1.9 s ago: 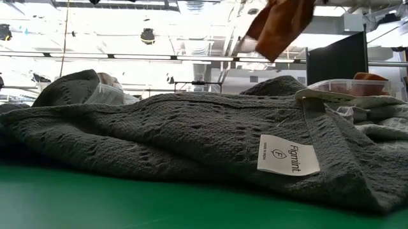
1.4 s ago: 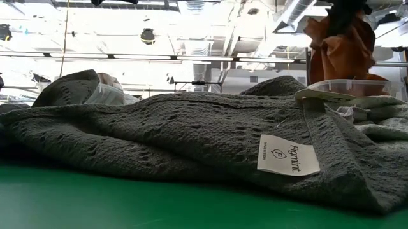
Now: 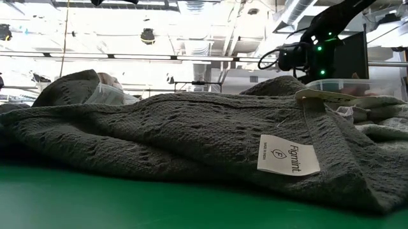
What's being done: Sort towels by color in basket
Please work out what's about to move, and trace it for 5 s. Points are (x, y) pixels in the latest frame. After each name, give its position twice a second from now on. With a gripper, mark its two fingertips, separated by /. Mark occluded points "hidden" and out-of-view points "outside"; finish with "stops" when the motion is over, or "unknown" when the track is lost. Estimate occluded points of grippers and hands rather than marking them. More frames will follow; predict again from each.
orange towel: (347, 95) (347, 94) (342, 82) (336, 70) (332, 64) (330, 63) (330, 62) (330, 62) (330, 63) (329, 69) (328, 75)
robot's left gripper: (138, 2)/outside (136, 5)/outside (136, 4)/outside (137, 1)/outside outside (237, 12)/outside (286, 20)/(298, 7) (305, 34)/(319, 24) (311, 50)/(312, 50) (308, 62)/(317, 54) (289, 44)/(304, 24)
robot's right gripper: (321, 129)/(321, 128) (320, 132)/(318, 130) (322, 100)/(322, 98) (330, 70)/(334, 69) (313, 66)/(324, 66) (314, 60)/(329, 63) (313, 50)/(330, 55) (309, 48)/(326, 55) (308, 39)/(324, 46) (324, 33)/(335, 41) (327, 34)/(336, 40)

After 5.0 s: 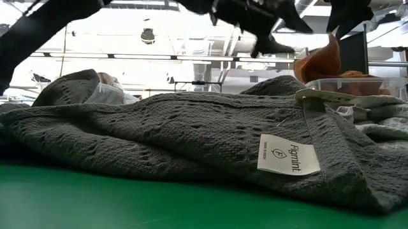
orange towel: (328, 75) (334, 84) (340, 94) stops
white towel: (357, 122) (357, 122) (357, 122) (357, 122) (357, 122) (357, 122) (357, 122) (357, 122) (357, 122) (300, 87) (227, 51)
robot's left gripper: (289, 44)/(304, 24) (245, 23)/(258, 12) outside outside outside outside outside outside outside outside outside
robot's right gripper: (327, 34)/(336, 40) (322, 37)/(323, 45) (324, 105)/(325, 105) (335, 126)/(333, 122) (313, 82)/(316, 82) (278, 57)/(281, 66) (298, 84)/(293, 92) (295, 105)/(288, 108) (303, 128)/(299, 128) (245, 47)/(245, 47) outside

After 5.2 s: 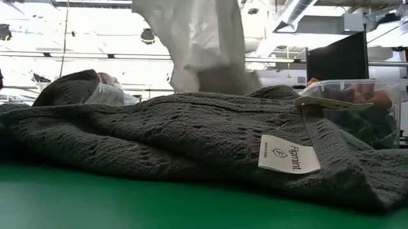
white towel: (204, 43) (193, 31) (182, 18) (168, 12) (139, 36) (110, 60) (104, 80) (107, 92) (108, 98) stops
robot's left gripper: outside outside outside outside (119, 4)/(119, 4) (114, 35)/(114, 35) (94, 74)/(94, 74) (106, 100)/(106, 100) (104, 118)/(104, 118) (101, 139)/(103, 138) (102, 118)/(107, 115)

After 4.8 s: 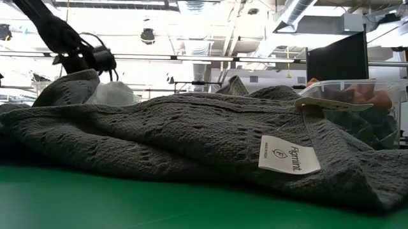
white towel: (107, 101) (108, 97) (108, 93) (108, 90) (108, 90) (108, 91) (106, 95) (107, 97) (107, 98) (104, 100) (103, 103)
robot's left gripper: (106, 128)/(109, 127) (99, 108)/(110, 101) (100, 99)/(111, 91) (104, 78)/(114, 70) (98, 63)/(111, 52) (121, 54)/(130, 40) (126, 91)/(138, 80) (120, 118)/(136, 111) (123, 76)/(135, 64) (133, 83)/(141, 69) (111, 115)/(118, 104)

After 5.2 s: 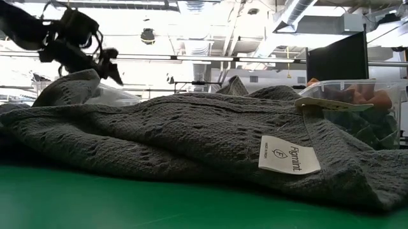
dark gray towel: (207, 140) (207, 140) (207, 140) (207, 140) (207, 140) (207, 140) (207, 140) (206, 140) (204, 140) (183, 118) (194, 79)
robot's left gripper: (118, 98)/(123, 86) (107, 111)/(115, 101) (120, 75)/(126, 64) (108, 118)/(119, 109) (118, 52)/(127, 44) (136, 30)/(144, 20) (133, 7)/outside outside outside outside outside
robot's right gripper: outside outside outside outside outside outside/(225, 5) (214, 17)/(222, 39) (211, 45)/(209, 63) (180, 106)/(175, 113) (191, 151)/(191, 149) outside

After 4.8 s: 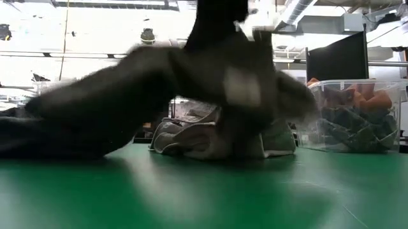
orange towel: (340, 96) (340, 96) (340, 96) (340, 96) (340, 96) (341, 97) (342, 97) (343, 98) (344, 100) (340, 105) (329, 105)
dark gray towel: (164, 98) (229, 56) (274, 38) (306, 46) (321, 52) (319, 56) (323, 62) (327, 71) (324, 89) (314, 93) (302, 93)
clear plastic basket: (348, 116) (348, 116) (348, 116) (348, 116) (348, 116) (349, 116) (349, 116) (350, 116) (350, 116) (342, 116) (331, 114)
robot's right gripper: (184, 59)/(184, 61) outside outside outside outside outside (333, 20)/(334, 20) (338, 42)/(339, 42) (332, 89)/(332, 89) (313, 116)/(313, 116) (308, 137)/(307, 137)

